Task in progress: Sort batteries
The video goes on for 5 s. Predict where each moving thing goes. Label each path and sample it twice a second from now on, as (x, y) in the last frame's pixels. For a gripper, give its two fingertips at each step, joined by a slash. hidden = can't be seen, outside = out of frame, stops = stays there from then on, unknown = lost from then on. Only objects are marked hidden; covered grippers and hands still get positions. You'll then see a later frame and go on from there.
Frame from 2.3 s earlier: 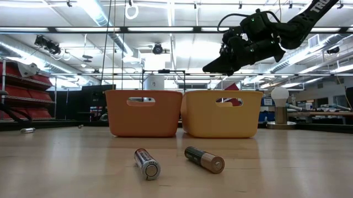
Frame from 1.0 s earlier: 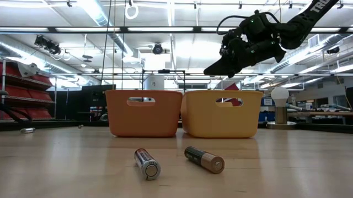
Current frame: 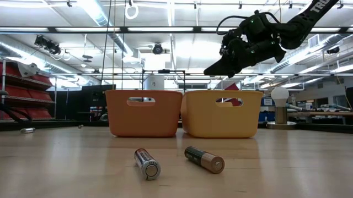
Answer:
black and copper battery: hidden hidden hidden hidden hidden hidden hidden (38, 68) (131, 60) (167, 71) hidden
robot's left gripper: outside outside outside outside outside outside outside (66, 50)/(68, 49) (141, 53)/(142, 53) (172, 74)/(173, 73) (165, 86)/(166, 86)
robot's right gripper: (204, 72)/(204, 72) (204, 72)/(204, 72) (204, 72)/(204, 73) (204, 72)/(204, 73) (204, 72)/(204, 73) (204, 72)/(204, 72) (203, 70)/(203, 70) (204, 71)/(204, 71) (205, 76)/(205, 76) (217, 94)/(218, 94) (223, 80)/(225, 82)

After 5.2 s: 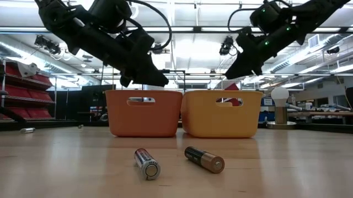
silver and black battery: hidden hidden hidden hidden hidden hidden hidden hidden (288, 140) (264, 141) (231, 142)
black and copper battery: hidden hidden hidden hidden hidden hidden (351, 135) (333, 136) (314, 137) hidden hidden
robot's left gripper: (166, 85)/(168, 83) (172, 69)/(177, 65) (177, 59)/(180, 55) (166, 59)/(169, 55) (162, 57)/(165, 52) stops
robot's right gripper: (225, 75)/(227, 78) (250, 96)/(252, 99) (308, 114)/(312, 115) (344, 122)/(348, 122) outside outside outside (323, 126)/(324, 126) (303, 136)/(307, 139) (307, 146)/(312, 144) (352, 128)/outside

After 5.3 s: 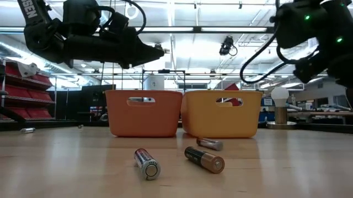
silver and black battery: (210, 144) (193, 144) (176, 145) (162, 146) (163, 146) (168, 146) (171, 146) stops
robot's left gripper: (160, 56)/(164, 54) (162, 55)/(166, 52) (162, 54)/(166, 52) (162, 54)/(166, 52) (165, 48)/(169, 46) (165, 50)/(169, 48) (166, 49)/(171, 47) stops

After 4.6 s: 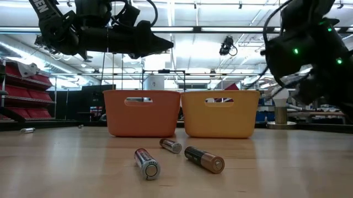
black and copper battery: hidden hidden hidden (350, 120) (271, 88) (168, 71) hidden hidden hidden hidden hidden
robot's left gripper: (168, 47)/(173, 45) (168, 49)/(173, 47) (168, 50)/(173, 48) (173, 51)/(178, 50) (177, 58)/(181, 57) (160, 48)/(164, 47) (145, 68)/(149, 66) (137, 73)/(138, 73) (147, 58)/(149, 56) (153, 47)/(155, 47) (156, 44)/(158, 43)
robot's right gripper: outside outside outside outside (268, 92)/(268, 92) (170, 72)/(170, 73) (157, 79)/(159, 83) (229, 72)/(230, 78) outside outside outside

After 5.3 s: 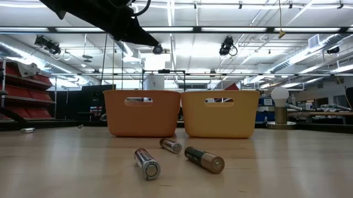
black and copper battery: (205, 160) (205, 160) (205, 160) (205, 160) (205, 160) (205, 160) (205, 160) (201, 160) (181, 161) (167, 162) (170, 162)
silver and black battery: hidden hidden hidden hidden hidden hidden hidden (256, 171) (224, 170) (240, 171) (253, 171)
black and copper battery: hidden hidden hidden hidden hidden hidden hidden hidden (337, 138) (322, 123) (261, 62)
robot's left gripper: (156, 44)/(158, 44) (156, 45)/(158, 44) (155, 46)/(157, 45) (155, 46)/(157, 46) (155, 46)/(157, 46) (155, 46)/(157, 45) (156, 44)/(158, 44) (154, 47)/(156, 48) (153, 51)/(155, 51) (152, 53)/(153, 53) (134, 74)/(136, 75)
robot's right gripper: outside outside outside outside outside outside outside outside outside/(341, 150) (344, 147)/(342, 147) (229, 51)/(229, 51)

